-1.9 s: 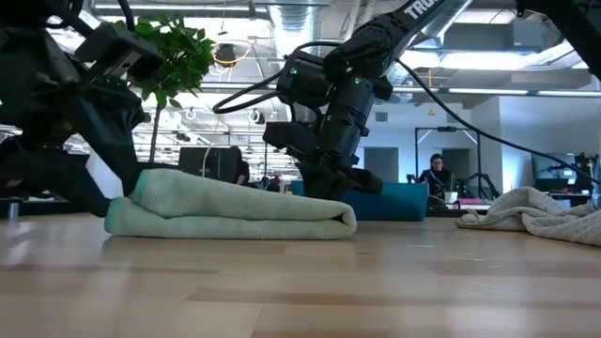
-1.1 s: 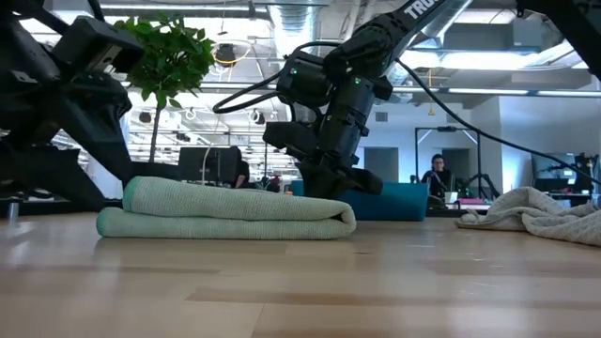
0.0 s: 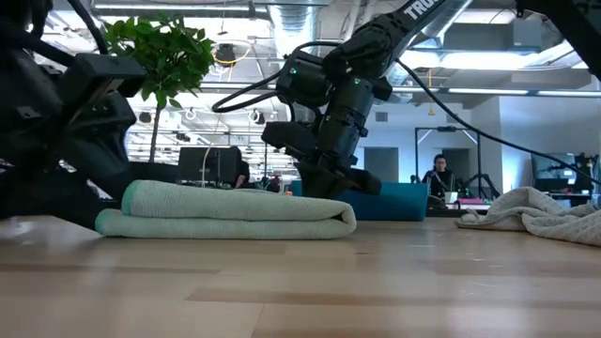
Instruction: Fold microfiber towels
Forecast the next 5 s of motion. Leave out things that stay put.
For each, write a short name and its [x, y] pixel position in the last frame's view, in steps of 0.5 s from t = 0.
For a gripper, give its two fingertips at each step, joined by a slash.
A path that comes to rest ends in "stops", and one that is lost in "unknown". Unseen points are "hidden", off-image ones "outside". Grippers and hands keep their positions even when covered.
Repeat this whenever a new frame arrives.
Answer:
green microfiber towel: [222, 211] [243, 205] [263, 198] [292, 183] [322, 166] [351, 160] [348, 171] [343, 175] [341, 179] stops
robot's left gripper: [118, 242]/[140, 222] [138, 230]/[139, 229] [177, 193]/[177, 193] [226, 141]/[226, 141] [267, 118]/[267, 117] [311, 145]/[311, 145] [306, 164]/[306, 164] [304, 165]/[305, 165] [294, 173]/[306, 168] [290, 138]/[303, 130] [280, 100]/[292, 91]
robot's right gripper: [301, 223]/[303, 223] [304, 221]/[304, 221] [313, 190]/[313, 190] [330, 154]/[331, 154] [356, 140]/[356, 140] [379, 147]/[379, 147] [382, 157]/[382, 157] [374, 162]/[377, 162] [367, 162]/[380, 162] [353, 148]/[366, 152] [348, 172]/[360, 175]

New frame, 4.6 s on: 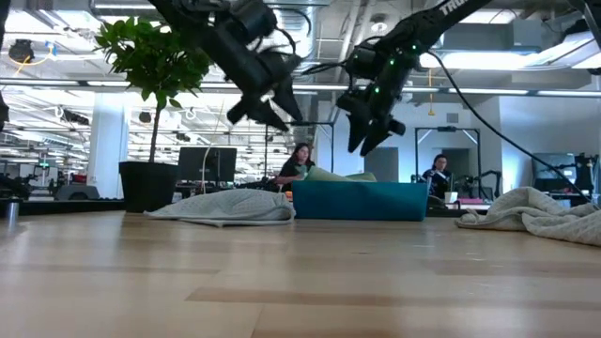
gray waffle towel: [225, 207] [225, 207] [225, 207] [225, 207] [225, 207] [225, 207] [211, 204] [192, 199] [174, 194] [117, 215] [99, 223]
robot's left gripper: [289, 128]/[302, 120] [279, 97]/[291, 88] [271, 106]/[283, 98] [168, 148]/[185, 146] [164, 203]/[185, 201] [158, 208]/[178, 208] [159, 222]/[171, 223] [175, 176]/[175, 176] [155, 147]/[155, 147] [84, 201]/[84, 201] [20, 213]/[25, 209]
robot's right gripper: [347, 153]/[359, 157] [352, 178]/[363, 181] [359, 180]/[371, 183] [359, 98]/[368, 108] [359, 51]/[365, 68] [360, 44]/[365, 62] [362, 45]/[366, 63] [363, 45]/[366, 63] [374, 17]/[368, 38] [380, 13]/[372, 34] [379, 12]/[371, 34]

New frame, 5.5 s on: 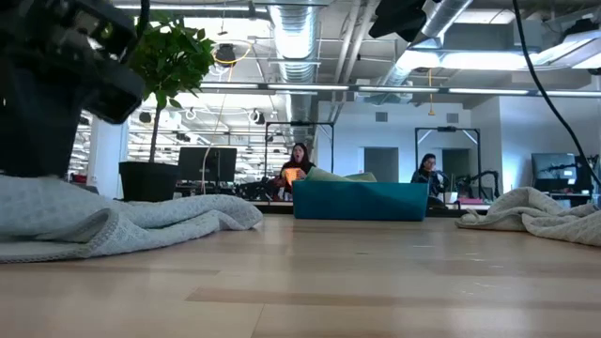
gray waffle towel: [98, 222] [98, 222] [99, 223] [100, 223] [100, 223] [100, 221] [105, 207] [110, 193] [116, 180] [120, 169] [130, 159]
robot's left gripper: [40, 195]/[56, 178] [41, 165]/[62, 161] [47, 185]/[67, 185] [50, 209]/[70, 209] [52, 216]/[70, 215] [35, 227]/[51, 229] [44, 215]/[45, 216] [126, 108]/[126, 108] [166, 1]/[166, 1] [155, 26]/[155, 26] [178, 12]/[178, 12]
robot's right gripper: [379, 12]/[371, 34] [377, 11]/[370, 32] [369, 13]/[364, 34] [369, 13]/[364, 34] [369, 13]/[364, 34] [368, 16]/[363, 36] [362, 9]/[358, 30] [318, 23]/[317, 41] [227, 27]/[233, 36] [193, 37]/[197, 46] [197, 50]/[198, 59]

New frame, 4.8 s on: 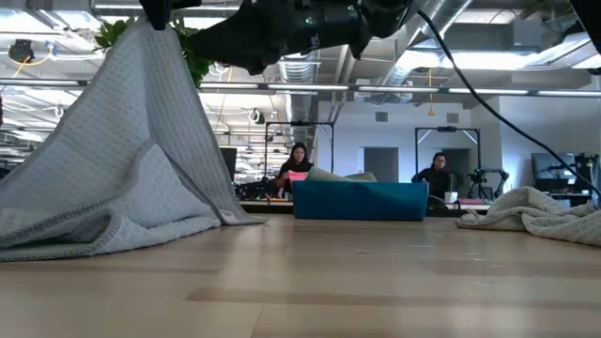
gray waffle towel: [120, 170] [142, 145] [157, 133] [169, 131] [190, 127] [218, 123] [269, 116] [332, 112] [337, 111] [338, 118] [338, 121]
robot's left gripper: [160, 30]/[160, 30] outside outside outside outside outside outside outside outside outside outside
robot's right gripper: [194, 37]/[194, 47] [208, 76]/[209, 83] [244, 132]/[245, 138] [276, 161]/[279, 164] [317, 154]/[318, 158] [353, 122]/[353, 123] [393, 62]/[393, 62] [411, 29]/[411, 29] [451, 30]/[451, 31] [525, 30]/[523, 32] outside

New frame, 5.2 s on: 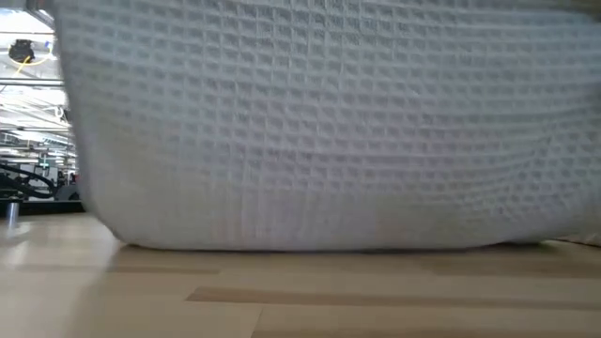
gray waffle towel: [338, 122] [343, 160] [343, 188] [353, 204] [362, 220] [364, 228] [364, 228] [364, 228] [364, 228] [351, 228] [326, 221]
robot's left gripper: outside [166, 38]/[166, 38] [181, 100]/[181, 100] [204, 122]/[204, 122] [209, 122]/[215, 126] [198, 76]/[206, 76] [169, 28]/[177, 21] [163, 21]/[169, 12] [163, 22]/[170, 12] [158, 22]/[165, 11] [152, 21]/[158, 10]
robot's right gripper: outside [571, 142]/[568, 142] [476, 154]/[475, 154] [477, 156]/[472, 154] [474, 157]/[462, 149] [486, 108]/[460, 108] [573, 110]/[506, 123] [595, 238]/[532, 221] [596, 262]/[537, 242] [556, 244]/[545, 240] [456, 181]/[454, 181]

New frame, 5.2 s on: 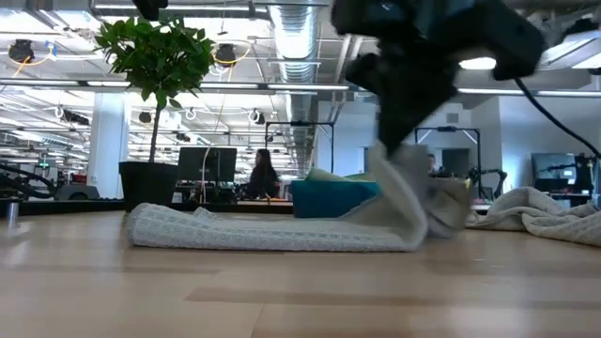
gray waffle towel: [315, 217] [268, 194] [236, 187] [228, 204] [222, 218] [222, 218] [222, 218] [224, 218] [260, 210] [299, 194] [339, 177]
robot's left gripper: [151, 21]/[157, 10] [138, 19]/[145, 7] [133, 18]/[141, 6] [130, 18]/[137, 6] [127, 18]/[134, 5] stops
robot's right gripper: [384, 155]/[384, 155] [279, 103]/[279, 103] [242, 89]/[242, 89] [249, 103]/[243, 104] [280, 108]/[286, 126] [287, 169]/[306, 187] [293, 214]/[313, 228] [294, 220]/[299, 223] [310, 177]/[310, 178] [345, 142]/[345, 142] [356, 144]/[356, 144]

